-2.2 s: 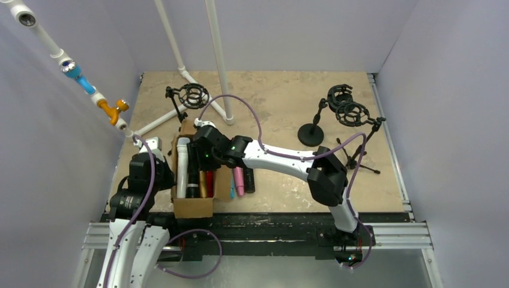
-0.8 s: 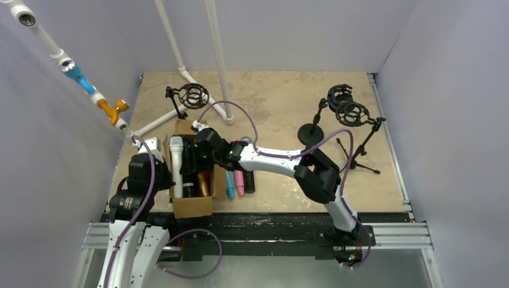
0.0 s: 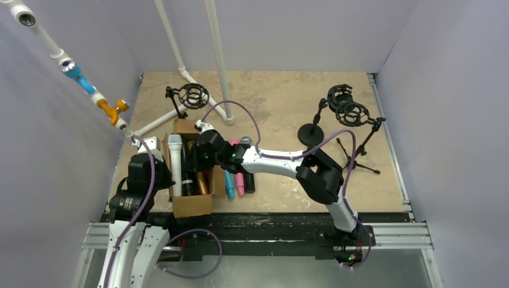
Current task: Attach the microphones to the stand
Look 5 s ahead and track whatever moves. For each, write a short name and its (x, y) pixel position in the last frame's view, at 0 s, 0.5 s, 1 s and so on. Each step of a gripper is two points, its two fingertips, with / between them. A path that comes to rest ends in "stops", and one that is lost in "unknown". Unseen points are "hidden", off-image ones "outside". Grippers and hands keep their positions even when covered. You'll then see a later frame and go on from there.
black microphone with white band: (187, 167) (213, 166) (240, 165) (267, 164) (262, 165) stops
white microphone: (176, 165) (181, 165) (186, 166) (192, 167) (192, 167) (192, 167) (192, 167) (192, 167) (189, 167) (189, 165) (231, 163)
robot's right gripper: (185, 168)/(186, 168) (186, 157)/(190, 156) (219, 135)/(223, 135) (264, 161)/(269, 161) (257, 162)/(262, 162) (239, 137)/(252, 138) (184, 160)/(197, 156) (183, 161)/(196, 158) (181, 164)/(192, 161) (178, 165)/(186, 163) (218, 143)/(226, 142)

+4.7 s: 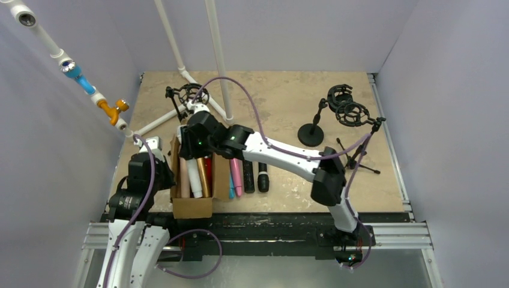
white microphone: (192, 162) (265, 163) (273, 169) (266, 165) (263, 165) (264, 165) (266, 165) (271, 165) stops
robot's left gripper: (174, 174)/(174, 174) (173, 173)/(173, 173) (172, 172)/(172, 172) (171, 172)/(171, 172) (173, 170)/(173, 170) (172, 171)/(172, 171) (173, 171)/(173, 171) (175, 169)/(181, 168) (180, 159)/(184, 159) (172, 163)/(172, 163) (168, 164)/(168, 164)
robot's right gripper: (181, 154)/(189, 151) (258, 157)/(265, 157) (267, 162)/(275, 162) (258, 157)/(271, 157) (246, 149)/(259, 148) (194, 160)/(208, 157) (194, 170)/(207, 166) (195, 172)/(206, 168) (195, 172)/(206, 168) (190, 170)/(199, 167) (189, 163)/(197, 161)

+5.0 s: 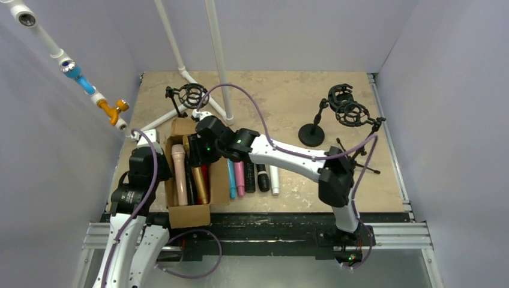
gold microphone: (195, 169) (233, 155) (284, 163) stops
peach microphone: (180, 174) (176, 175) (176, 175) (176, 175) (176, 175) (176, 175) (176, 176) (176, 176) (175, 177) (175, 175) (192, 169)
robot's right gripper: (190, 162)/(198, 160) (227, 148)/(234, 146) (279, 156)/(286, 155) (279, 157)/(286, 157) (273, 152)/(287, 151) (209, 145)/(221, 142) (182, 174)/(194, 169) (172, 174)/(184, 169) (168, 175)/(182, 170) (171, 172)/(177, 169) (171, 162)/(178, 159)

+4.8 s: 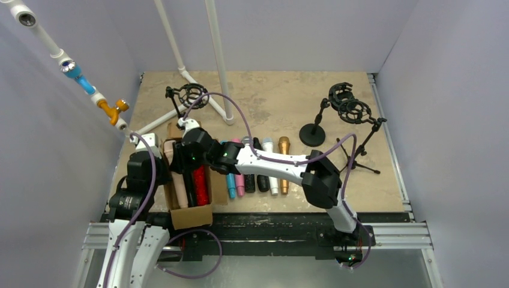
peach microphone: (176, 173) (224, 159) (274, 153) (292, 162) stops
black microphone with orange end: (187, 177) (186, 177) (186, 177) (186, 177) (186, 177) (186, 177) (186, 178) (187, 178) (187, 178) (186, 169) (191, 160)
robot's right gripper: (171, 168)/(177, 165) (201, 148)/(207, 146) (272, 142)/(279, 141) (291, 151)/(298, 151) (285, 154)/(298, 154) (242, 145)/(257, 142) (183, 167)/(197, 161) (179, 177)/(193, 171) (177, 177)/(189, 171) (179, 173)/(187, 169) (180, 155)/(188, 152)

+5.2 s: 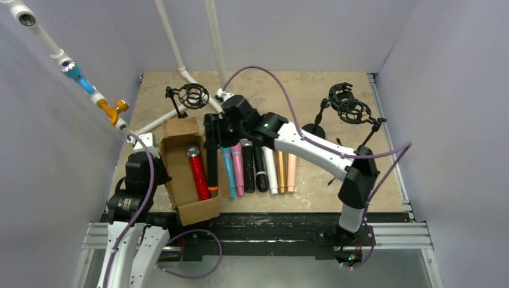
pink microphone: (239, 167) (239, 167) (239, 167) (237, 167) (231, 168) (224, 170) (220, 171) hidden hidden (227, 168) (228, 168)
black glitter microphone with silver head: (248, 165) (248, 165) (248, 165) (247, 165) (241, 165) stops
peach microphone: (292, 165) (295, 165) (300, 165) (304, 165) stops
black microphone with orange end: (212, 154) (270, 155) (295, 159) (294, 164) stops
red glitter microphone: (199, 173) (197, 176) (196, 177) (196, 177) (196, 177) (196, 177) (196, 177) (196, 175) (196, 175) (206, 172) (239, 164)
robot's right gripper: (206, 145)/(214, 144) (278, 146)/(287, 146) (294, 147)/(303, 147) (287, 154)/(300, 154) (237, 143)/(253, 140) (185, 173)/(200, 166) (181, 177)/(197, 169) (180, 174)/(195, 167) (186, 175)/(198, 169) (181, 166)/(189, 162) (219, 158)/(227, 155)

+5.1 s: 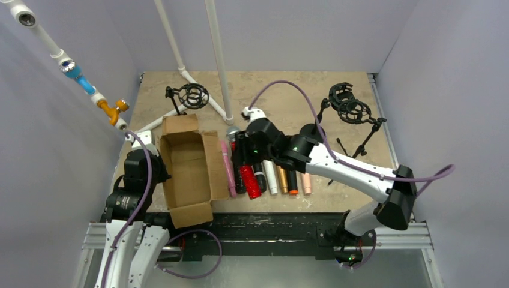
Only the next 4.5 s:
open cardboard box: (193, 170) (193, 170) (196, 171) (197, 171) (197, 171) (197, 171) (202, 165) (232, 137) (267, 97) (308, 53)
blue microphone: hidden hidden hidden hidden hidden hidden hidden (190, 181) (184, 184) (176, 189)
pink microphone: (228, 168) (228, 168) (228, 169) hidden hidden hidden hidden (210, 172) stops
black glitter microphone with silver head: (238, 165) (238, 165) (237, 165) (234, 165) (229, 165) hidden (224, 165) stops
red glitter microphone: (243, 163) (257, 172) (247, 170) stops
robot's left gripper: (165, 166)/(165, 166) (166, 165)/(166, 165) (170, 164)/(170, 164) (173, 164)/(173, 164) (173, 164)/(173, 164) (174, 164)/(174, 164) (175, 162)/(175, 162) (173, 151)/(196, 154) (166, 143)/(190, 150) (164, 146)/(189, 154)
robot's right gripper: (232, 158)/(241, 155) (247, 169)/(255, 168) (239, 164)/(247, 163) (237, 163)/(251, 162) (245, 133)/(260, 133) (211, 153)/(228, 149) (216, 162)/(217, 161) (251, 126)/(251, 126) (297, 99)/(297, 99) (324, 50)/(324, 50)

